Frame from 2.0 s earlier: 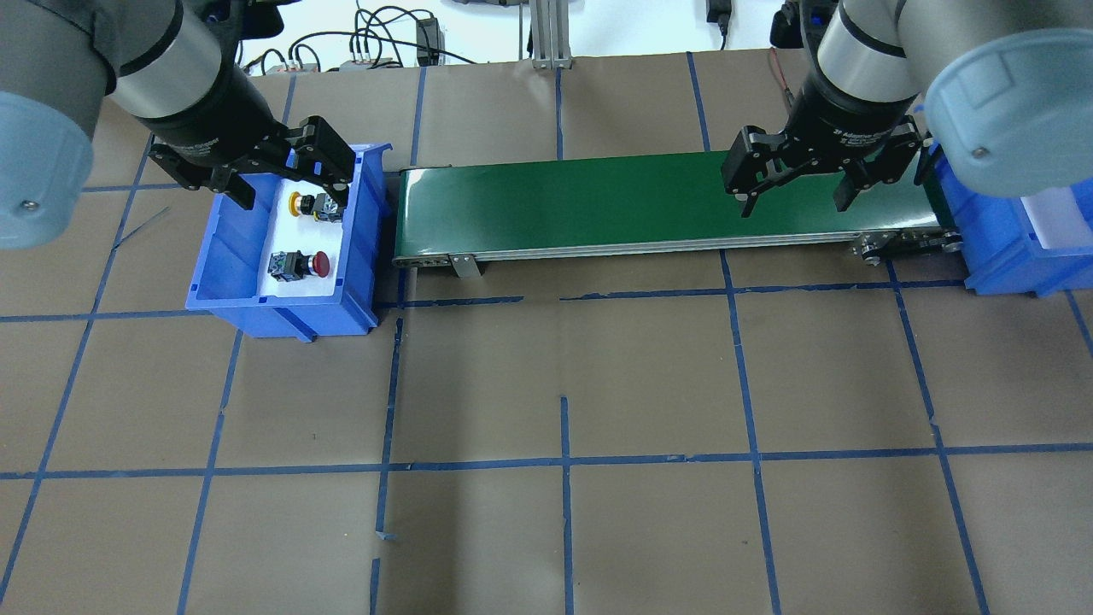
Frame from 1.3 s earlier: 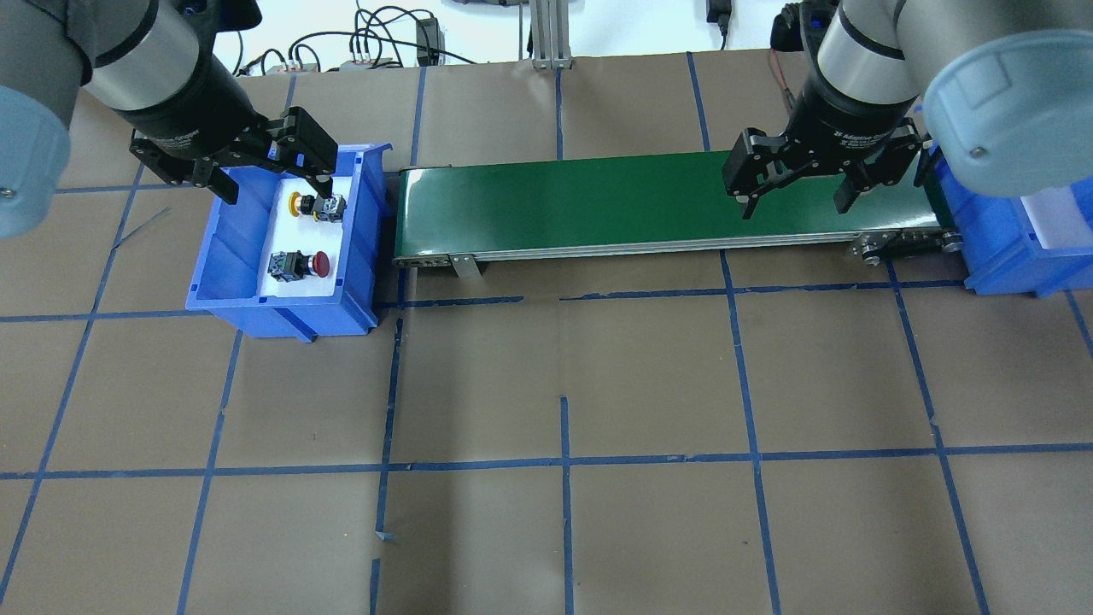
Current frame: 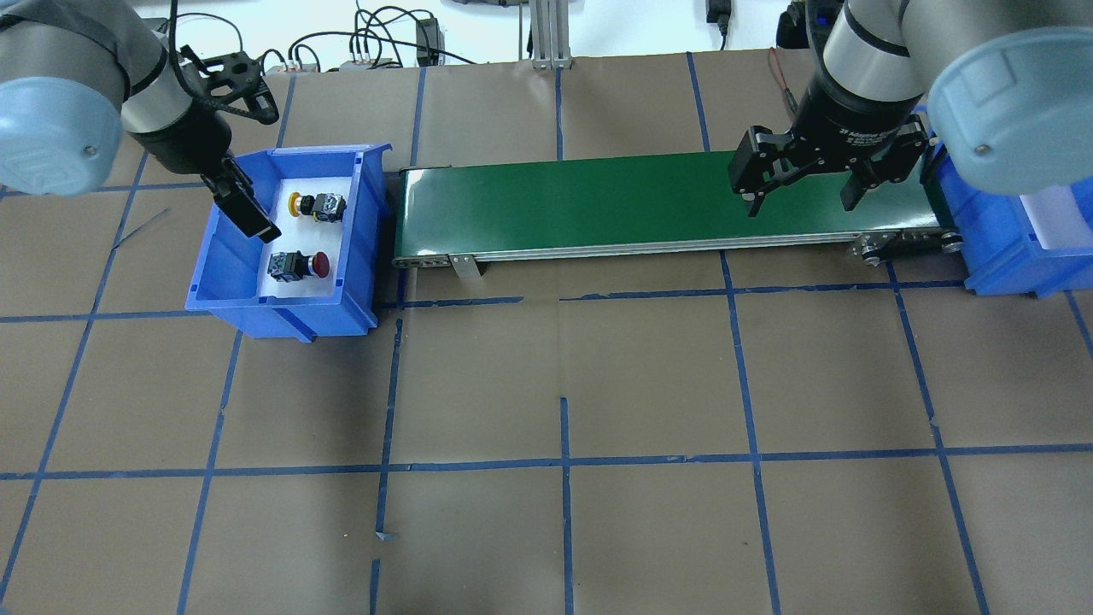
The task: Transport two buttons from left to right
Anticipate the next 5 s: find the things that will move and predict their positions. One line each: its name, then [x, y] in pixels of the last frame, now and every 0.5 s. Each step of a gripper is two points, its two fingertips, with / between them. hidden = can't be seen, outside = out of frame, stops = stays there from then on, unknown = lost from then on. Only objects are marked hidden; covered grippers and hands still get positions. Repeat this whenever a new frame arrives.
red push button: [299, 265] [299, 265] [299, 265] [299, 265] [299, 265] [297, 261] [294, 252] [286, 223] [279, 175] [347, 166] [395, 177]
robot's left gripper: [246, 188]/[272, 234] [281, 202]/[284, 251] [294, 220]/[293, 266] [295, 235]/[294, 279] [298, 241]/[297, 282] [298, 249]/[297, 274] [292, 240]/[292, 259] [271, 204]/[273, 225] [271, 169]/[283, 188] [339, 164]/[362, 174] [420, 178]/[445, 179]

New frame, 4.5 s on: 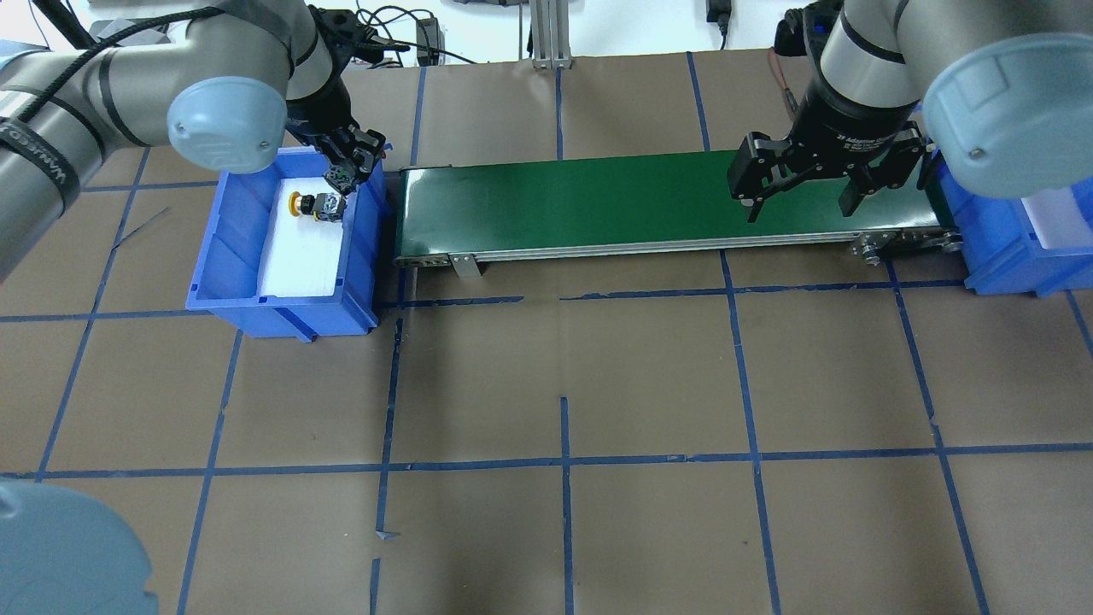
red push button: [352, 166] [398, 178] [445, 191] [491, 203] [502, 205] [509, 205] [519, 204] [528, 203] [536, 203] [544, 203] [552, 202]
robot's left gripper: [343, 164]/[367, 173] [424, 180]/[450, 181] [474, 199]/[499, 194] [484, 209]/[509, 204] [468, 203]/[513, 194] [402, 173]/[467, 171] [273, 144]/[327, 165] [261, 145]/[281, 188] [302, 163]/[301, 209] [315, 177]/[311, 218] [319, 194]/[318, 216]

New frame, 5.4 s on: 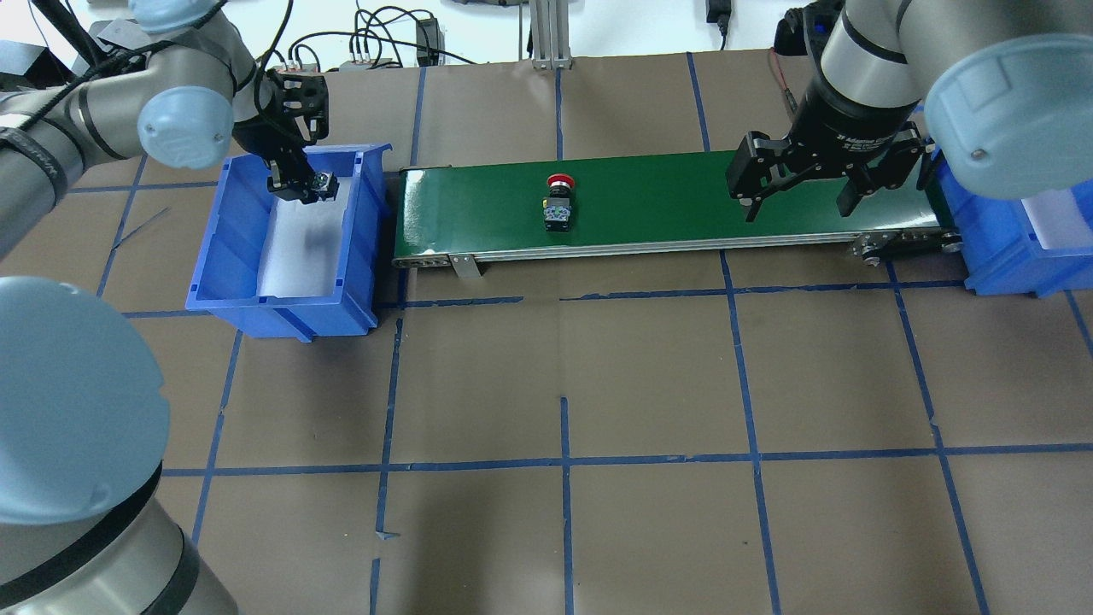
red push button: [558, 202] [569, 201] [578, 200] [586, 200] [595, 200] [605, 198] [614, 198] [623, 197] [632, 197] [642, 196] [651, 196]
yellow push button: [307, 186] [287, 160] [346, 163] [404, 183] [441, 203] [456, 207] [465, 207] [474, 206] [484, 205] [492, 205] [502, 205]
robot's left gripper: [307, 177]/[308, 197] [280, 155]/[294, 172] [343, 160]/[368, 167] [403, 186]/[429, 185] [432, 204]/[457, 200] [426, 202]/[466, 196] [391, 177]/[460, 167] [319, 194]/[408, 185] [290, 211]/[383, 206] [280, 212]/[373, 206] [276, 214]/[370, 207]
robot's right gripper: [751, 214]/[839, 209] [751, 213]/[839, 208] [752, 214]/[839, 209] [752, 213]/[840, 208] [752, 213]/[840, 208] [754, 214]/[841, 209] [754, 214]/[842, 209] [754, 213]/[842, 208] [754, 213]/[842, 207] [754, 212]/[842, 207] [755, 189]/[843, 184]

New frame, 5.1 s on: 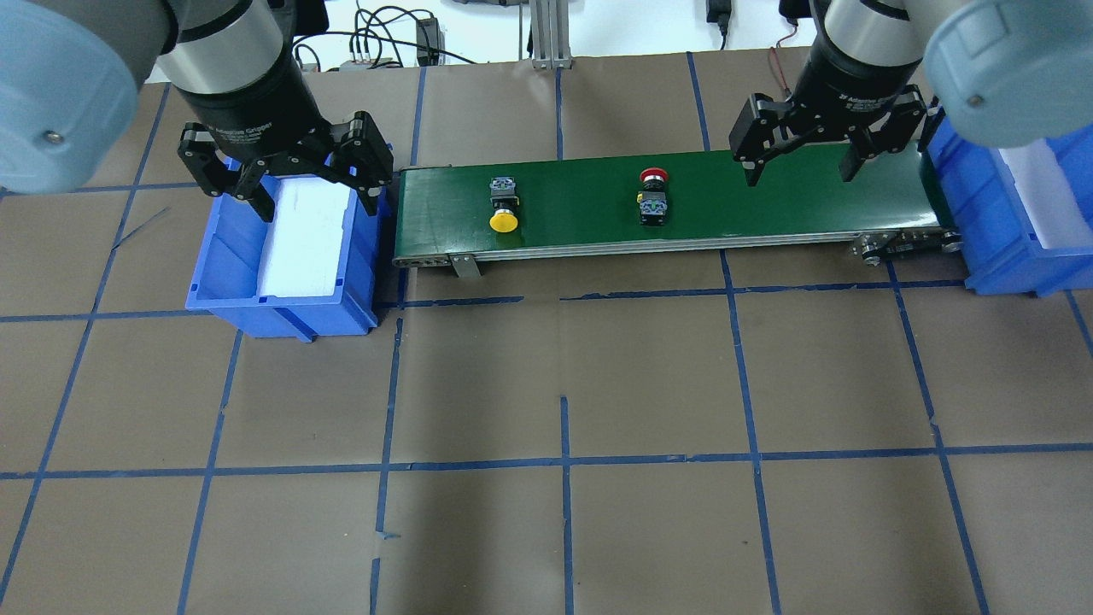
red push button: [652, 196] [662, 195] [671, 195] [682, 195] [690, 194] [702, 193] [712, 193] [721, 193] [739, 175] [812, 138] [939, 122]
yellow push button: [504, 205] [514, 203] [523, 203] [532, 203] [541, 202] [552, 202] [561, 202] [570, 200] [580, 200] [589, 200] [599, 199]
robot's right gripper: [753, 177]/[840, 173] [733, 147]/[809, 143] [712, 163]/[779, 160] [701, 170]/[764, 169] [699, 178]/[761, 178] [692, 183]/[754, 182] [682, 208]/[744, 206] [692, 209]/[750, 207] [719, 192]/[746, 191] [782, 149]/[811, 148] [933, 130]/[962, 124]

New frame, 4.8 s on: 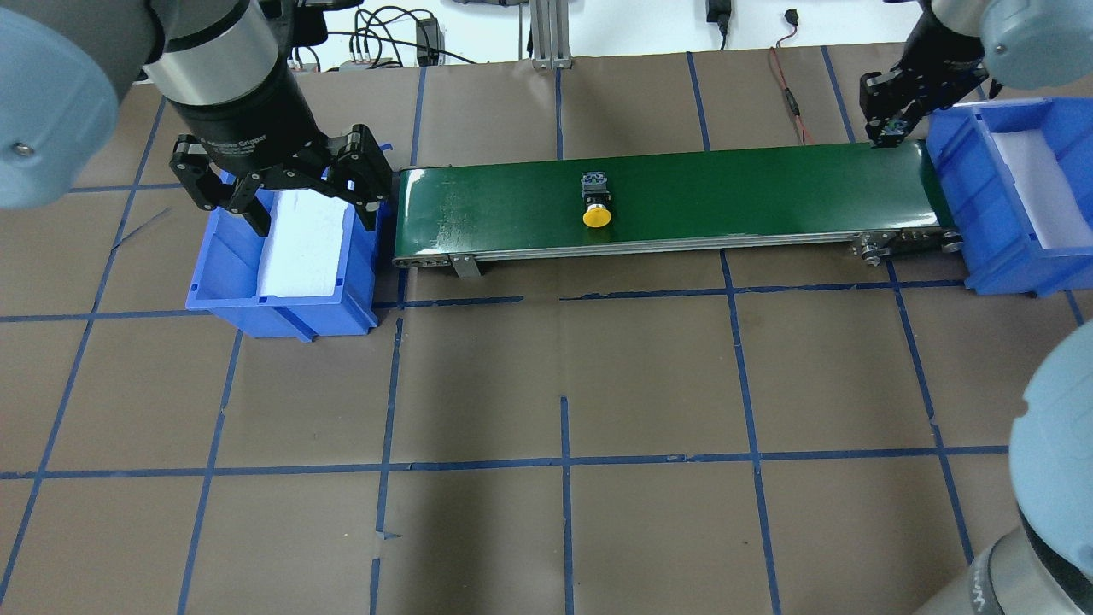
red push button: [888, 118] [1028, 128] [1057, 156] [1036, 175] [1031, 193] [1031, 193] [1031, 193] [1031, 193] [1031, 193] hidden hidden
yellow push button: [596, 200] [605, 198] [615, 198] [624, 198] [632, 196] [640, 196] [649, 196] [659, 195] [666, 195] [676, 195] [685, 195]
robot's left gripper: [272, 228]/[368, 222] [273, 232]/[369, 226] [272, 232]/[368, 226] [270, 232]/[366, 226] [272, 232]/[368, 226] [272, 225]/[367, 219] [289, 206]/[380, 198] stops
robot's right gripper: [874, 132]/[903, 128] [1030, 143]/[1059, 136] [1055, 171]/[1082, 164] [1036, 191]/[1061, 185] [1036, 184]/[1087, 173] [1005, 147]/[1062, 132] [874, 142]/[930, 128] [756, 150]/[816, 138] [703, 162]/[762, 151] [686, 167]/[745, 159] [683, 172]/[741, 164]

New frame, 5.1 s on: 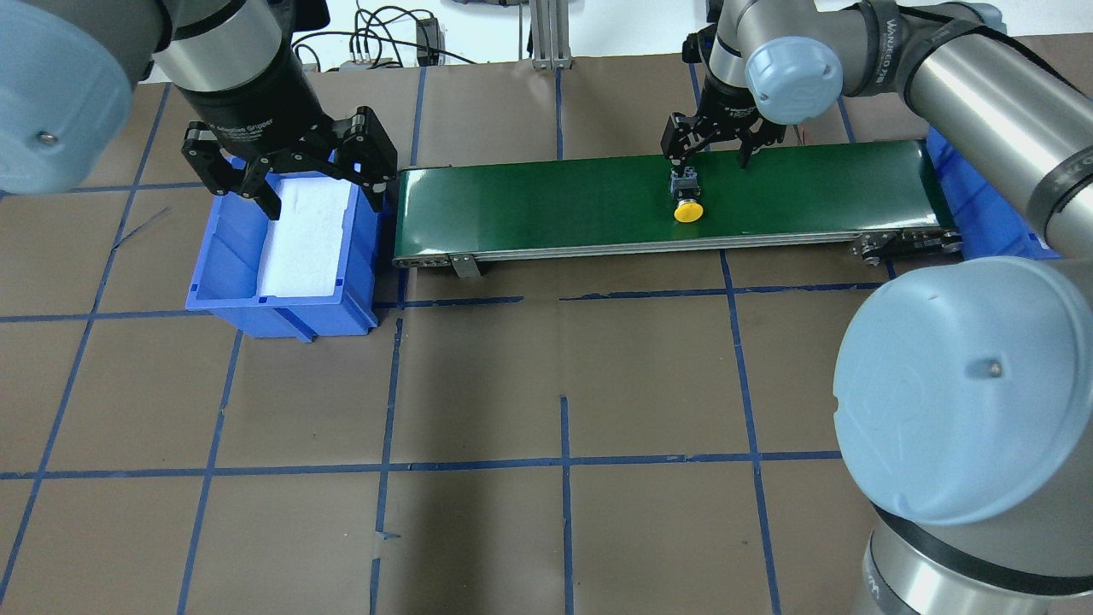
yellow push button: [687, 195] [696, 193] [703, 193] [716, 189] [760, 161] [921, 124] [1023, 126] hidden hidden [1061, 138] [1042, 133]
robot's right gripper: [683, 172]/[741, 164] [679, 172]/[737, 165] [681, 178]/[734, 173] [699, 177]/[727, 174] [752, 144]/[781, 139] [902, 106]/[934, 99] [1027, 115]/[1057, 106] [1086, 143]/outside [1071, 139]/outside [1029, 122]/[1053, 113] [1009, 112]/[1032, 102]

